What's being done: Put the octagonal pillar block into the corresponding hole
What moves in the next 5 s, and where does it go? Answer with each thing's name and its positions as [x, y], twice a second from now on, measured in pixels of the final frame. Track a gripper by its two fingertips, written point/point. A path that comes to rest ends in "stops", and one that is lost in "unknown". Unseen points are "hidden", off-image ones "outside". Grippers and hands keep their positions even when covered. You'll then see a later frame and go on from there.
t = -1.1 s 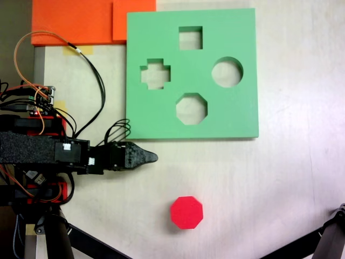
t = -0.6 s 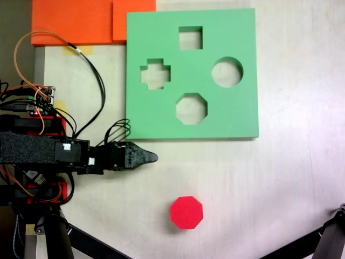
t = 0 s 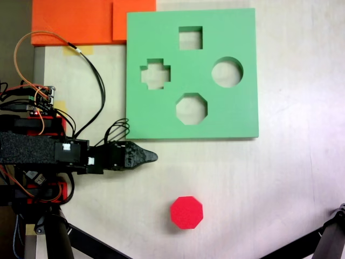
red octagonal block: [187, 213] [187, 213] [187, 213] [187, 213] [187, 213] [187, 212] [188, 212] [187, 204] [184, 164] [181, 124] [181, 114]
gripper: [148, 157]/[125, 158] [142, 189]/[126, 173] [122, 185]/[103, 166] [164, 213]/[127, 172] [182, 220]/[145, 178] [198, 225]/[164, 185] [191, 213]/[166, 185] [189, 211]/[164, 184] [190, 189]/[160, 164] [187, 135]/[153, 118] [190, 123]/[156, 108]

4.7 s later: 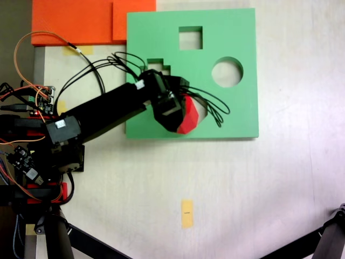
red octagonal block: [182, 114] [180, 113] [186, 111] [190, 107] stops
gripper: [191, 125]/[156, 110] [190, 123]/[156, 109] [195, 120]/[161, 107] [201, 117]/[167, 104] [201, 112]/[167, 100] [200, 113]/[167, 100] [216, 116]/[164, 97] [181, 112]/[122, 106] [169, 140]/[133, 141] [153, 161]/[120, 157] [155, 161]/[130, 158]

